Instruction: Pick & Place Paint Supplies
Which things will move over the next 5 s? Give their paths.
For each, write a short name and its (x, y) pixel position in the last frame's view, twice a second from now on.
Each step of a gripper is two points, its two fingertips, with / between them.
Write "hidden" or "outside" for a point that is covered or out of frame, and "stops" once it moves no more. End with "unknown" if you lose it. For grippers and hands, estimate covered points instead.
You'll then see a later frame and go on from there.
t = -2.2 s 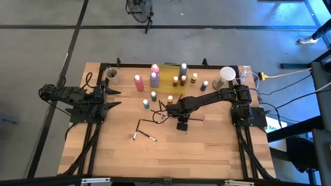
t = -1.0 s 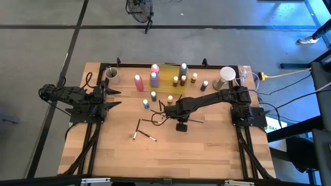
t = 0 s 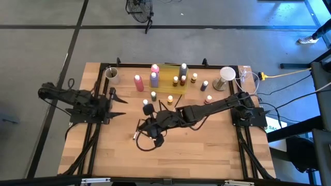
black paintbrush: (141, 128) (137, 125) (136, 124) (137, 125) (137, 125) (139, 123) (139, 117) (123, 87) (107, 70) (110, 72) (113, 74)
robot's left gripper: (129, 104)/(127, 113) (137, 108)/(136, 117) (141, 117)/(138, 125) (144, 117)/(141, 125) (146, 118)/(144, 124) (144, 122)/(144, 123) (145, 112)/(144, 113) (128, 83)/(128, 83) (105, 71)/(105, 71) (106, 69)/(106, 69) (117, 72)/(117, 73)
robot's right gripper: (137, 128)/(137, 127) (134, 126)/(134, 126) (134, 127)/(134, 127) (134, 127)/(134, 127) (135, 127)/(135, 126) (136, 124)/(136, 122) (141, 123)/(142, 118) (151, 127)/(152, 122) (151, 128)/(153, 123) (148, 121)/(150, 116) (147, 120)/(148, 115)

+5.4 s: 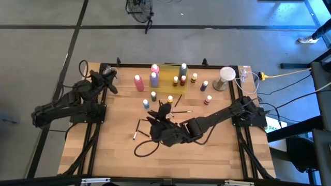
robot's left gripper: (115, 71)/(116, 72) (112, 69)/(112, 69) (109, 68)/(109, 68) (109, 68)/(110, 68) (109, 68)/(110, 68) (111, 68)/(112, 68) (111, 68)/(114, 69) (111, 66)/(116, 68) (118, 67)/(122, 70) (125, 80)/(124, 86) (123, 90)/(121, 96)
robot's right gripper: (147, 117)/(148, 112) (145, 115)/(146, 110) (144, 116)/(145, 111) (144, 115)/(144, 110) (144, 115)/(144, 110) (144, 115)/(144, 110) (145, 115)/(145, 110) (146, 112)/(147, 107) (149, 116)/(149, 111) (150, 131)/(150, 126) (157, 124)/(159, 119)

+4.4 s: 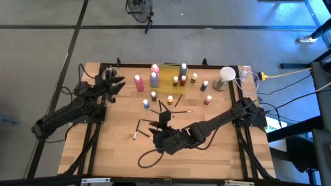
robot's left gripper: (125, 77)/(125, 82) (124, 89)/(122, 95) (124, 92)/(122, 99) (128, 90)/(127, 96) (128, 90)/(127, 96) (129, 91)/(128, 98) stops
robot's right gripper: (149, 128)/(149, 123) (155, 125)/(156, 120) (170, 118)/(173, 113) (192, 110)/(196, 106) (191, 101)/(197, 96) (197, 103)/(205, 95) (219, 104)/(228, 100) (208, 102)/(217, 98) (209, 98)/(219, 96) (206, 99)/(216, 97) (205, 100)/(215, 97)

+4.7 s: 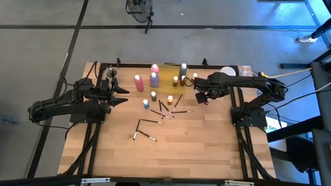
small pink paint bottle: (208, 100) (208, 100) (208, 100) (208, 100) (208, 100) (207, 99) (205, 98) hidden hidden (184, 85) (183, 86)
robot's right gripper: (206, 100)/(215, 97) (204, 100)/(214, 97) (206, 102)/(214, 99) (204, 101)/(212, 98) (205, 101)/(211, 98) (206, 100)/(210, 99) (205, 100)/(209, 98) (190, 87)/(194, 85) (185, 84)/(189, 82) (182, 85)/(186, 83) (181, 87)/(185, 85)

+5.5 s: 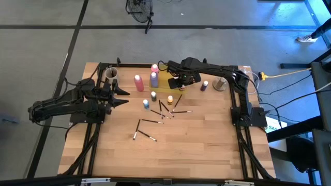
robot's right gripper: (180, 87)/(185, 86) (181, 88)/(185, 87) (179, 89)/(185, 87) (178, 89)/(185, 86) (178, 90)/(186, 87) (178, 87)/(186, 85) (192, 87)/(201, 84) (189, 95)/(196, 89) (196, 97)/(199, 88) (193, 110)/(194, 101) (190, 114)/(190, 105)

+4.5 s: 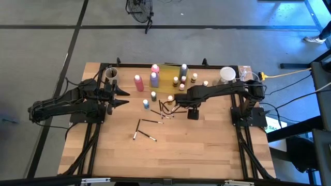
robot's right gripper: (193, 110)/(194, 101) (190, 114)/(190, 105) (190, 114)/(190, 106) (191, 115)/(191, 107) (192, 119)/(191, 110) (192, 119)/(192, 111) (191, 119)/(192, 112) (192, 118)/(192, 111) (191, 117)/(192, 111) stops

